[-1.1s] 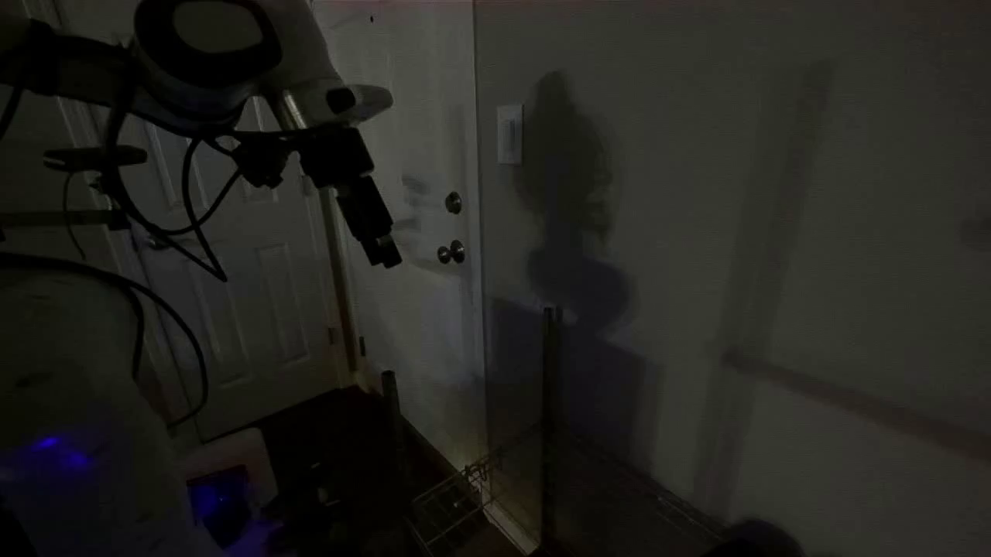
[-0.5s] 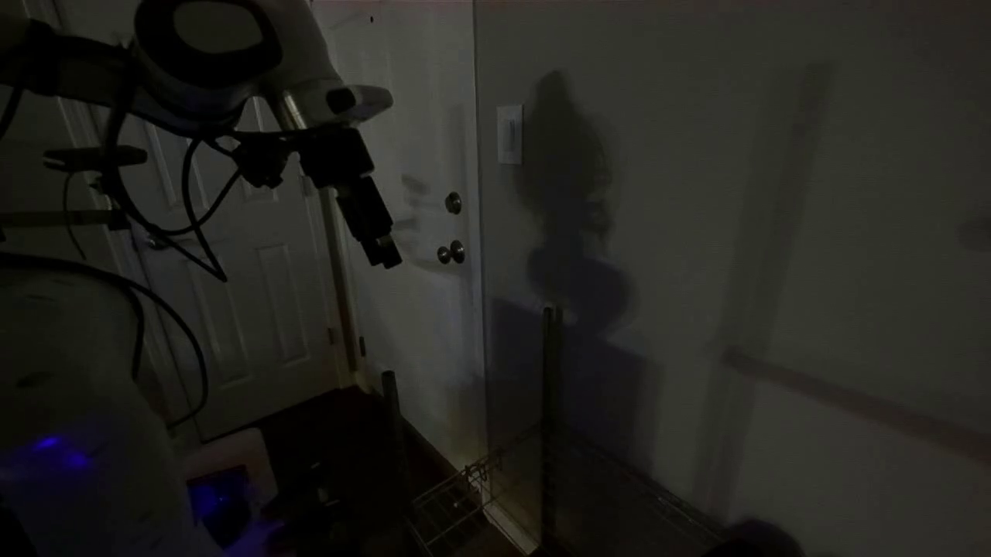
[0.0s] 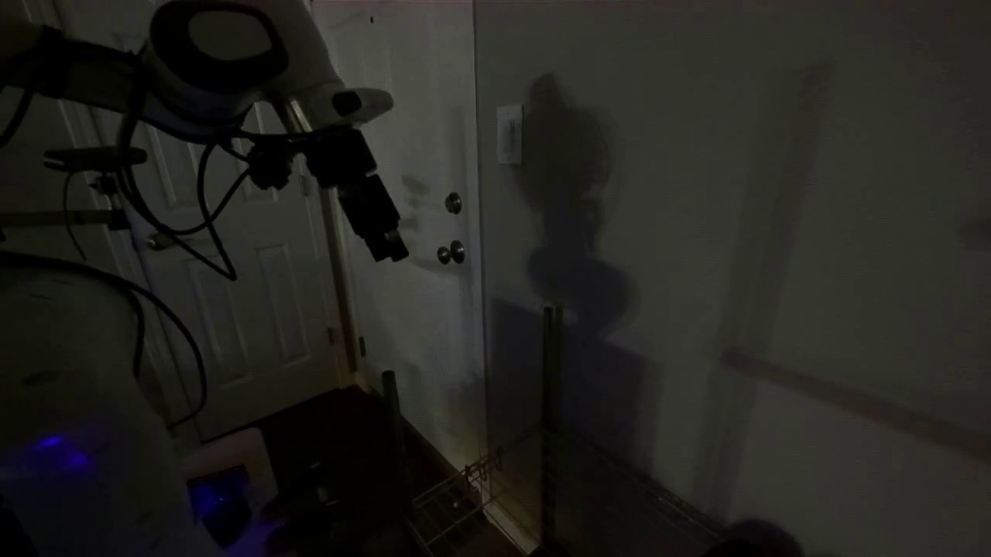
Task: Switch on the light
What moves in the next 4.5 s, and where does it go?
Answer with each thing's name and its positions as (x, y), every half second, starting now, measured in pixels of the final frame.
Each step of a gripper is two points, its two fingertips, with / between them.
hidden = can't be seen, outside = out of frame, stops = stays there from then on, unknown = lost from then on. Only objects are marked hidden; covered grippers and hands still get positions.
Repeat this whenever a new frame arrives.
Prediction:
black two-finger gripper: (381, 258)/(399, 257) (413, 230)/(441, 219) (455, 206)/(480, 192) (456, 198)/(481, 188) (457, 190)/(482, 184) (475, 169)/(488, 164) (491, 144)/(499, 145) (496, 129)/(502, 134) (498, 126)/(505, 131) (502, 124)/(509, 128)

